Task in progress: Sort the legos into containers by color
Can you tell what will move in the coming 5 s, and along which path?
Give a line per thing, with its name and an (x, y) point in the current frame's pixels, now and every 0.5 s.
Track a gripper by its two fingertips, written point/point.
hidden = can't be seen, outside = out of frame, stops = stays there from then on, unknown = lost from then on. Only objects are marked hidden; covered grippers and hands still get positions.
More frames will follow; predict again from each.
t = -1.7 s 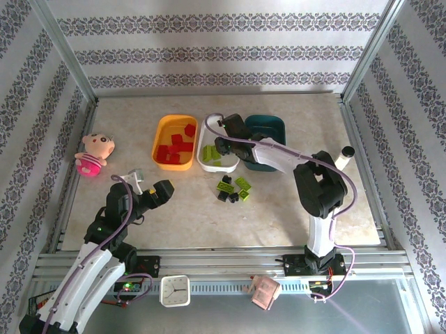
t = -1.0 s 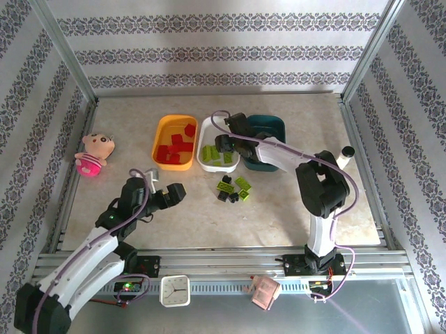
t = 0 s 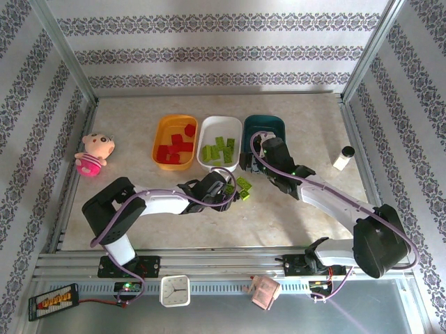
black lego brick: (235, 196) (235, 196) (235, 196) (235, 196) hidden hidden hidden hidden (275, 149) stops
robot's left gripper: (215, 193)/(228, 199) (216, 194)/(222, 196) (249, 147)/(255, 149) (258, 136)/(274, 140) (211, 134)/(232, 136) (171, 167)/(192, 168) (164, 176)/(186, 176) (175, 184)/(196, 184) (173, 187)/(194, 187) stops
robot's right gripper: (243, 157)/(259, 156) (244, 161)/(260, 161) (257, 180)/(273, 180) (245, 193)/(261, 189) (229, 194)/(243, 188) (228, 197)/(237, 191) (231, 181)/(237, 178) (264, 145)/(272, 145) (247, 169)/(264, 169) (246, 195)/(257, 194) (232, 175)/(238, 174)

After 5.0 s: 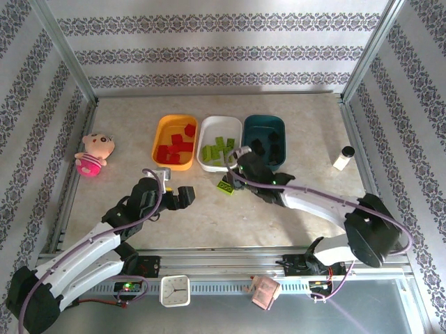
long green lego brick: (225, 187) (225, 187) (225, 187) hidden hidden hidden (221, 153) stops
long green lego brick: hidden hidden (244, 182) (244, 182) hidden hidden hidden hidden hidden (222, 142) (220, 152)
robot's left gripper: (172, 190)/(193, 190) (182, 193)/(203, 195) (216, 185)/(236, 195) (219, 184)/(234, 193) (217, 190)/(230, 197) (209, 143)/(222, 145) (209, 142)/(226, 142) (199, 140)/(221, 141) (167, 179)/(188, 179) (159, 195)/(179, 194) (157, 198)/(178, 197)
robot's right gripper: (231, 174)/(237, 173) (212, 149)/(227, 147) (238, 154)/(255, 154) (248, 156)/(265, 156) (249, 160)/(266, 161) (239, 186)/(255, 183) (236, 184)/(252, 178) (239, 185)/(245, 182) (241, 194)/(246, 191) (223, 152)/(228, 151) (218, 141)/(223, 141)

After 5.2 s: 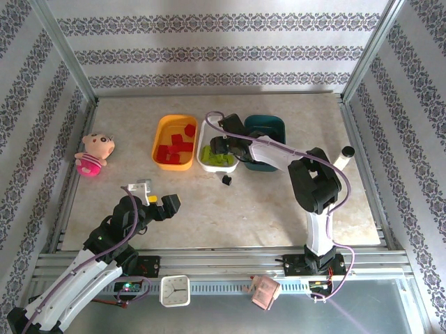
robot's left gripper: (157, 197)/(178, 196) (157, 198)/(178, 197) (158, 198)/(178, 197) (159, 199)/(179, 197) (160, 200)/(179, 198) (160, 199)/(179, 197) (161, 198)/(180, 196) (159, 189)/(179, 187) (142, 157)/(167, 154) (124, 164)/(148, 161) (127, 159)/(151, 157)
robot's right gripper: (215, 146)/(227, 145) (217, 139)/(234, 137) (225, 182)/(241, 176) (222, 188)/(237, 182) (224, 182)/(229, 180) (232, 179)/(236, 178) (264, 150)/(269, 151) (257, 141)/(280, 144) (255, 154)/(280, 155) (258, 152)/(282, 154) (269, 150)/(294, 154)

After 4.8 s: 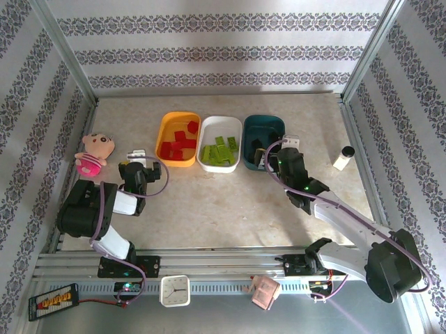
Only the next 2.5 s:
robot's right gripper: (262, 150)/(287, 153) (279, 149)/(304, 154) (294, 153)/(319, 156) (294, 150)/(318, 152) stops

